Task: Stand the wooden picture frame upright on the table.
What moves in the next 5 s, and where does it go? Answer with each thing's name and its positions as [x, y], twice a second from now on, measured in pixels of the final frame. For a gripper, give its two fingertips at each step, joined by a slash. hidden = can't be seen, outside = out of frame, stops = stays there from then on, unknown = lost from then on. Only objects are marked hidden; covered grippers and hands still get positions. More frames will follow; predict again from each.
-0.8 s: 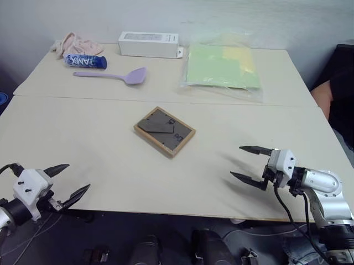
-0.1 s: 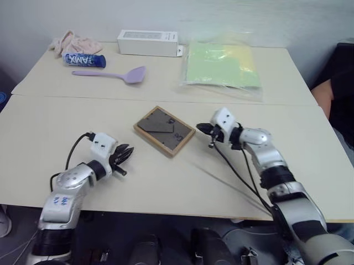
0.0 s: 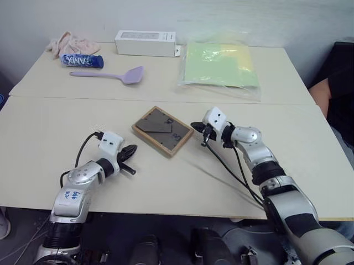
wooden picture frame: [164, 131] [160, 136] [159, 137] [159, 137] [159, 135] [155, 132] [153, 130] [158, 131] [161, 133] [161, 133] [154, 136]
left gripper: [137, 145]/[137, 147] [138, 145]/[138, 147] [124, 149]/[127, 151] [137, 148]/[141, 146] [150, 146]/[156, 143] [154, 149]/[159, 145] [155, 152]/[159, 151] [157, 154]/[161, 156] [159, 156]/[163, 158] [160, 157]/[163, 159] [153, 161]/[157, 160]
right gripper: [191, 124]/[191, 125] [183, 146]/[183, 147] [186, 146]/[186, 148] [181, 145]/[181, 146] [179, 145]/[179, 147] [185, 143]/[184, 146] [182, 131]/[180, 144] [165, 121]/[161, 145] [162, 127]/[157, 151] [168, 128]/[162, 154] [183, 120]/[180, 151]

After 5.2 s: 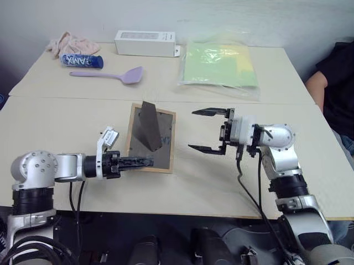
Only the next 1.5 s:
wooden picture frame: [150, 137] [158, 141] [170, 123] [183, 99]
left gripper: [149, 163]/[154, 162] [152, 165]/[158, 162] [133, 151]/[143, 156] [108, 132]/[122, 148]
right gripper: [191, 113]/[188, 145] [177, 117]/[174, 141] [185, 116]/[181, 132] [195, 115]/[189, 125]

